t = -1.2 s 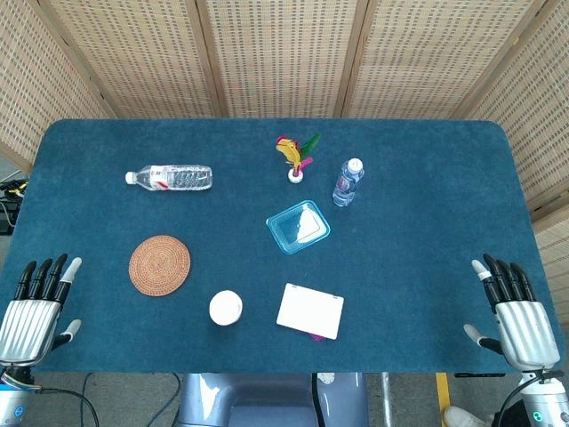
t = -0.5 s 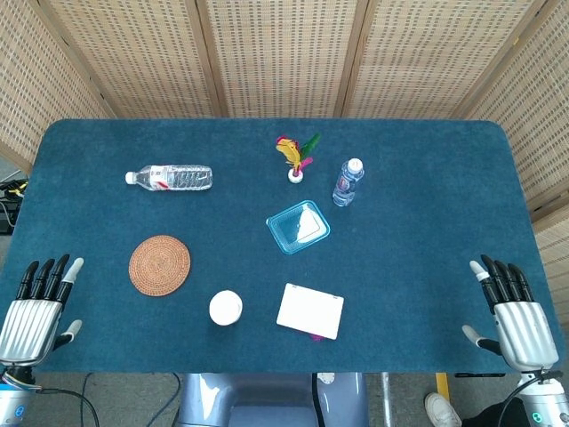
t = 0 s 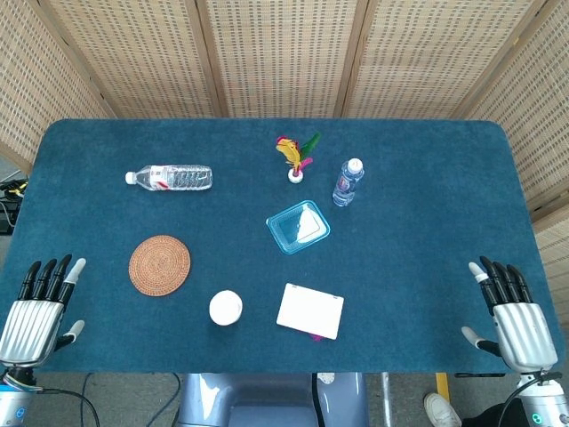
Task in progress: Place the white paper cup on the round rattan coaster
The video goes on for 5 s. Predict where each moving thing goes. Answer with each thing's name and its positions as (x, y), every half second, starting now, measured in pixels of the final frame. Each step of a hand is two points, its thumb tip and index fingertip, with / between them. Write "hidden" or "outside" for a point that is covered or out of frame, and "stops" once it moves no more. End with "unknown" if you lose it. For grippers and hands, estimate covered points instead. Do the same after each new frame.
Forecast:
white paper cup: (226, 308) (226, 308) (226, 308) (226, 308) (226, 308) (226, 308) (226, 308) (213, 295) (170, 265) (147, 257) (148, 258)
left robot hand: (82, 323)/(83, 261) (116, 313)/(131, 254) (160, 329)/(200, 283) (182, 326)/(226, 284) (203, 327)/(246, 288) (214, 326)/(257, 287) (216, 321)/(244, 298) (202, 309)/(229, 285) (156, 285)/(182, 252) (133, 280)/(156, 242) (130, 284)/(160, 236)
right robot hand: (463, 328)/(471, 264) (462, 329)/(469, 265) (464, 328)/(472, 263) (470, 326)/(481, 262) (477, 325)/(491, 259) (482, 323)/(499, 258) (483, 323)/(501, 257) (483, 323)/(501, 257) (481, 323)/(498, 258) stops

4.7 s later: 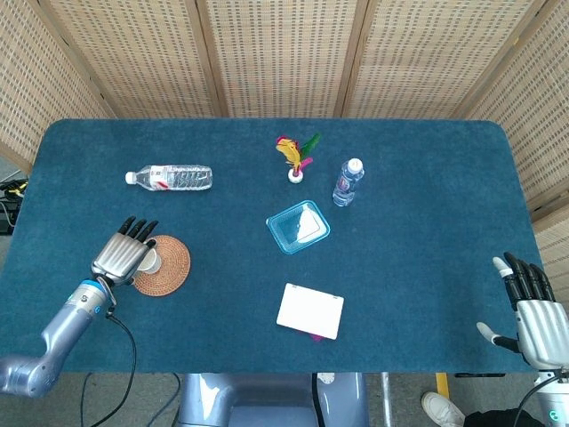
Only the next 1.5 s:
left robot hand: (130, 281)/(153, 243) (131, 286)/(164, 231) (117, 280)/(132, 220) (83, 304)/(84, 240)
right robot hand: (478, 325)/(495, 259) (479, 324)/(496, 258) (476, 325)/(491, 259) (470, 326)/(482, 262)

